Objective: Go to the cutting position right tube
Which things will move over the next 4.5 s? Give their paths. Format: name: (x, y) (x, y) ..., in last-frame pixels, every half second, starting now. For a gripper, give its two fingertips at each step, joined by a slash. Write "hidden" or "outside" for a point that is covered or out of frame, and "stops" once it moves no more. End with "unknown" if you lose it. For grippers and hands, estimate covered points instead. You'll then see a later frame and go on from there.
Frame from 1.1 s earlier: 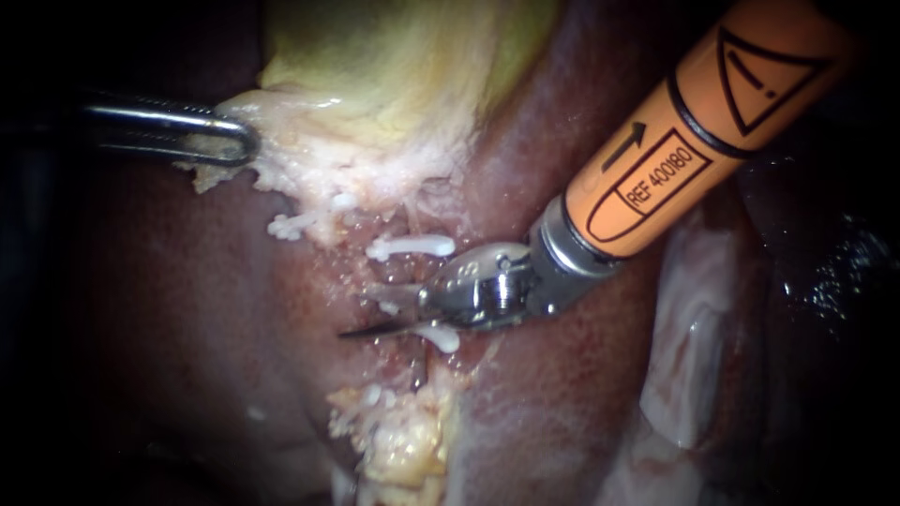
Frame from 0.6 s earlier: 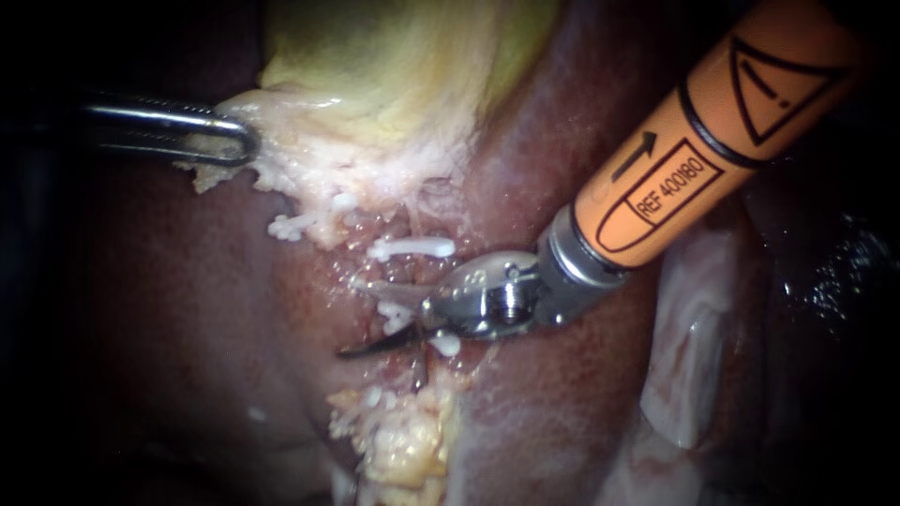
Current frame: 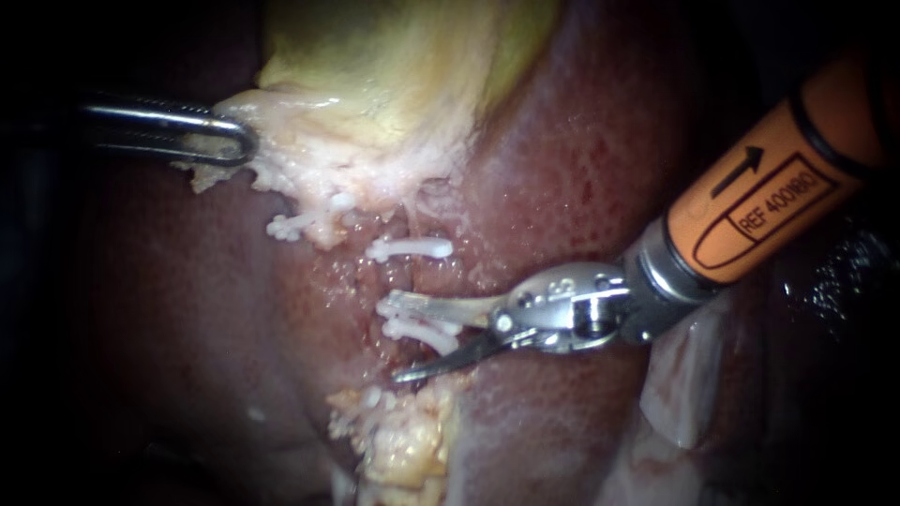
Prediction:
white surgical clip: (409, 249) (408, 249) (410, 248) (409, 246) (406, 246) (403, 250) (399, 257) (397, 260) (390, 260) (380, 259)
white surgical clip: (420, 311) (419, 311) (422, 310) (422, 308) (417, 307) (413, 311) (412, 327) (409, 332) (401, 332) (395, 329)
white surgical clip: (420, 333) (419, 333) (422, 332) (423, 331) (419, 331) (415, 334) (415, 346) (412, 350) (404, 350) (398, 350)
thin pink tube: (416, 288) (416, 288) (417, 288) (415, 286) (412, 285) (409, 286) (406, 289) (402, 291) (395, 291) (387, 291)
right gripper: (387, 299)/(394, 378) (437, 273)/(443, 350) (427, 267)/(432, 338) (398, 268)/(406, 338) (377, 273)/(380, 341) (364, 279)/(361, 346) (345, 282)/(354, 356) (340, 288)/(351, 361) (330, 280)/(340, 350) (309, 274)/(321, 343)

